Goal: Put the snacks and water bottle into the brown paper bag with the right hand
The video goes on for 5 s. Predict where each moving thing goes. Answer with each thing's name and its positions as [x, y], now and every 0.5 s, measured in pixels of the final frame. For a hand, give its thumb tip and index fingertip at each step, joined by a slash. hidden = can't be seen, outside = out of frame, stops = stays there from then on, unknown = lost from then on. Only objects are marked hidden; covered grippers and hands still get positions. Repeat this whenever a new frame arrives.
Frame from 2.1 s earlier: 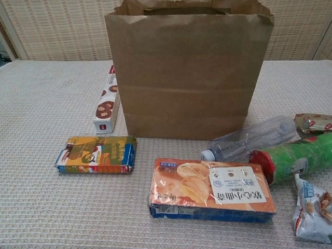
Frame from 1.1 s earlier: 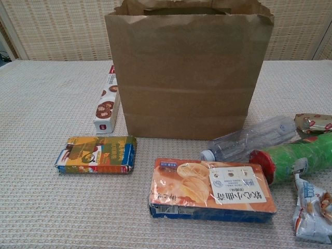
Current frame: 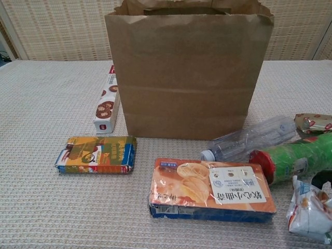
white and blue snack bag: [314, 211] [323, 86] hidden [196, 6] hidden hidden hidden hidden hidden hidden hidden
green chip can with red lid: [297, 158] [297, 158] [297, 158] [297, 158] [297, 158] [297, 158] [297, 158] [293, 155] [297, 158] [298, 166] [302, 62]
orange and blue cookie box: [212, 190] [212, 190] [212, 190] [212, 190] [212, 190] [212, 190] [212, 190] [212, 190] [212, 190] [209, 191] [203, 191]
five-fingered robot hand: [331, 228]/[314, 187] outside outside [210, 9]/[184, 2] [209, 19]/[179, 0] outside [331, 160]/[307, 115] [327, 179]/[282, 137] [326, 172]/[282, 132] [313, 183]/[280, 146] [328, 83]/[306, 32]

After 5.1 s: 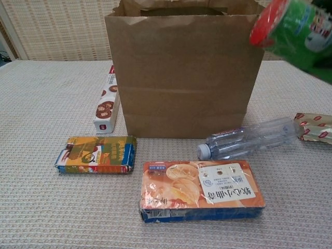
green chip can with red lid: [302, 37] [291, 2] [221, 4] [196, 7] hidden hidden hidden hidden hidden hidden hidden
gold snack packet with red logos: [317, 128] [317, 128] [317, 128] [317, 128] [317, 128] [317, 128] [316, 126] [316, 86] hidden hidden [184, 11]
five-fingered robot hand: [331, 60]/[312, 5] outside outside [191, 5]/[175, 0] outside outside [331, 146]/[317, 107] [330, 102]/[320, 72] outside outside [206, 14]/[179, 0]

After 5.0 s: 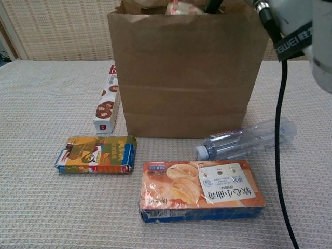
clear plastic water bottle: [248, 140] [248, 140] [248, 140] [247, 140] [244, 139] [237, 100] hidden [200, 2] [204, 24] [209, 54] [208, 68]
five-fingered robot hand: [206, 14]/[179, 0] outside [331, 99]/[305, 51] [305, 152]/[263, 111] [274, 156]/[245, 125] [260, 123]/[244, 101] outside [213, 15]/[202, 0] outside outside [286, 87]/[242, 44]

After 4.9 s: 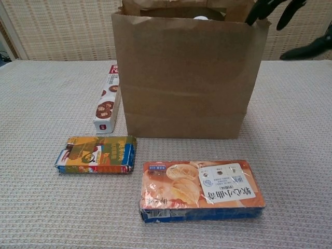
clear plastic water bottle: [205, 53] [215, 96] hidden hidden hidden hidden hidden hidden hidden hidden hidden
orange and blue cookie box: [201, 191] [201, 191] [201, 191] [201, 191] [201, 191] [199, 183] [198, 172] [197, 145] [198, 79] [211, 3] [229, 3]
brown paper bag: [188, 70] [195, 72] [189, 70] stops
five-fingered robot hand: [281, 58]/[247, 24] [286, 126]/[228, 61] [272, 82]/[220, 24] [287, 109]/[224, 50] [264, 201]/[204, 132] [232, 225]/[185, 160] [220, 206]/[188, 154] [215, 165]/[196, 125] [214, 133]/[196, 86] outside outside

